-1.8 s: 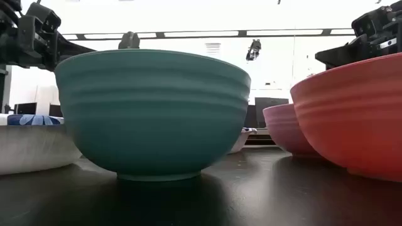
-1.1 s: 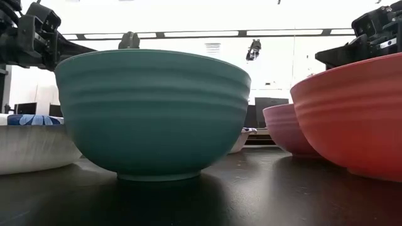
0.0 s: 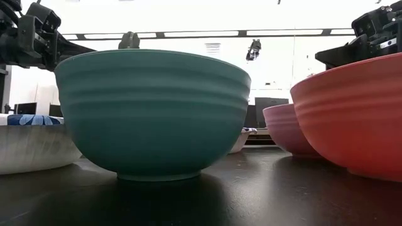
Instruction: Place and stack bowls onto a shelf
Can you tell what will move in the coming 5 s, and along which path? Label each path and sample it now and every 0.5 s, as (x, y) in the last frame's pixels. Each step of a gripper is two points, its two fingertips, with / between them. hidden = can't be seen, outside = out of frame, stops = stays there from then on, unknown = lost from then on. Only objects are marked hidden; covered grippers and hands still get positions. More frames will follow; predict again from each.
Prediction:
teal ribbed bowl: (153, 113) (153, 113) (153, 113) (153, 113) (153, 113) (153, 113) (153, 113) (153, 113) (146, 113) (139, 113) (131, 114)
left gripper: (97, 51)/(99, 52) (99, 50)/(101, 51) (98, 33)/(101, 38) (95, 10)/(100, 21) (115, 6)/(116, 18) (137, 10)/(137, 23) (144, 16)/(146, 23) (145, 47)/(147, 48) (141, 66)/(144, 66) (136, 80)/(140, 80) (131, 94)/(135, 94)
right gripper: (315, 55)/(315, 58) (315, 55)/(315, 58) (316, 41)/(316, 45) (318, 22)/(316, 27) (322, 7)/(320, 9) (321, 6)/(319, 9) (317, 20)/(316, 25) (316, 26)/(315, 30) (316, 28)/(316, 32) (317, 29)/(316, 34) (317, 31)/(316, 36)

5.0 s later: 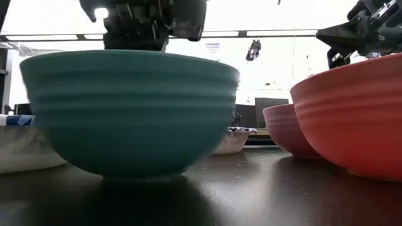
teal ribbed bowl: (131, 114) (227, 33) (247, 57) (242, 88) (239, 98) (238, 104) (236, 111) (235, 116) stops
left gripper: (131, 94)/(135, 94) (185, 36)/(190, 30) (227, 58)/(230, 55) (227, 85)/(230, 83) (225, 95)/(228, 92) (227, 95)/(230, 92) (230, 94)/(232, 92) (232, 95)/(234, 93) (232, 98)/(235, 97) (231, 104)/(233, 103) (229, 110)/(231, 109)
right gripper: (317, 31)/(316, 36) (317, 31)/(316, 36) (317, 32)/(316, 37) (317, 35)/(315, 40) (317, 37)/(315, 41) stops

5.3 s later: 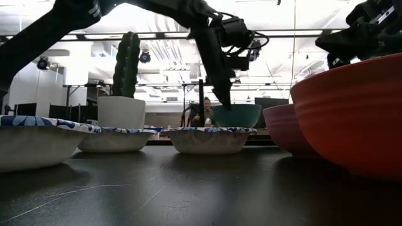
blue-patterned white paper bowl: (209, 140) (209, 140) (209, 140) (209, 140) (209, 140) (209, 140) (209, 140) (209, 140) (209, 140) (209, 140) (217, 125)
left gripper: (229, 111)/(231, 109) (224, 63)/(227, 62) (186, 18)/(190, 14) (149, 5)/(152, 4) (132, 12)/(132, 8) (127, 32)/(126, 20) (121, 48)/(120, 31) (112, 56)/(114, 39) (101, 50)/(108, 37) stops
right gripper: (317, 39)/(315, 43) (317, 38)/(315, 43) (317, 38)/(315, 42) (318, 11)/(318, 12) (302, 8)/(303, 9) (273, 21)/(276, 23) (242, 35)/(248, 36) (209, 53)/(224, 49) (203, 89)/(235, 71) (199, 126)/(222, 106) (208, 137)/(215, 125)

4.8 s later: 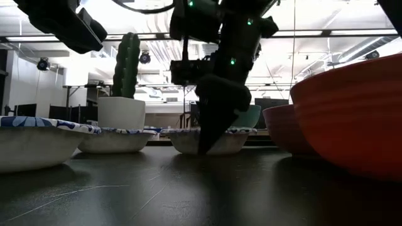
blue-patterned white paper bowl: (209, 140) (229, 103) (250, 66) (282, 40) (294, 72) (296, 104) (298, 116) hidden hidden hidden hidden
left gripper: (100, 50)/(107, 35) (101, 51)/(108, 35) (101, 51)/(108, 35) (102, 51)/(108, 35) (102, 51)/(108, 35) (102, 51)/(109, 35) (104, 51)/(109, 34) (104, 51)/(109, 34) (108, 52)/(105, 45) (114, 59)/(109, 52) (135, 65)/(129, 60)
right gripper: (200, 155)/(207, 143) (221, 109)/(227, 99) (241, 64)/(247, 54) (271, 36)/(276, 28) (284, 76)/(288, 69) (290, 109)/(293, 102) (288, 122)/(291, 114) (280, 119)/(289, 110) (277, 68)/(290, 62) (276, 51)/(282, 48) (282, 42)/(287, 38)

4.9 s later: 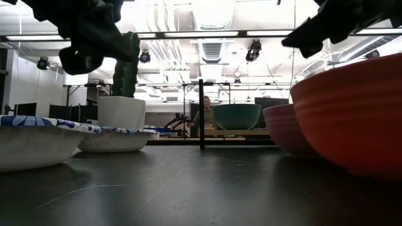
blue-patterned white paper bowl: (113, 139) (113, 139) (113, 139) (113, 139) (113, 139) (125, 131) (178, 81) (231, 27) (246, 46) (262, 63) (276, 75)
left gripper: (131, 61)/(126, 56) (149, 82)/(144, 77) (122, 106)/(128, 99) (117, 123)/(122, 118) (113, 137)/(117, 134) (123, 123)/(126, 120) (170, 56)/(174, 53) (231, 5)/(234, 4) (246, 29)/(250, 25) (264, 50)/(268, 37) (280, 63)/(288, 37)
right gripper: (281, 43)/(286, 41) (284, 35)/(290, 28) (285, 33)/(292, 24) (285, 33)/(292, 24) (285, 33)/(292, 24) (290, 29)/(297, 21) (305, 16)/(317, 5) outside outside outside outside

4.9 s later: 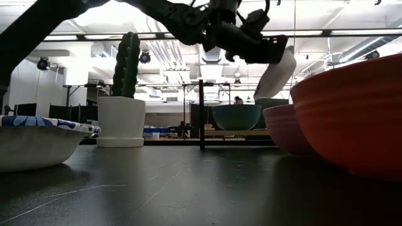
blue-patterned white paper bowl: (275, 74) (278, 81) (281, 87) (282, 89) (283, 90) (286, 90) (292, 96) hidden hidden hidden hidden
left gripper: (280, 62)/(288, 37) (282, 65)/(287, 39) (284, 67)/(287, 40) (285, 68)/(286, 42) (286, 69)/(286, 42) (284, 63)/(285, 37) (280, 56)/(282, 31) (280, 57)/(282, 32) (273, 65)/(278, 49) (264, 73)/(274, 68) (260, 116)/(272, 112)

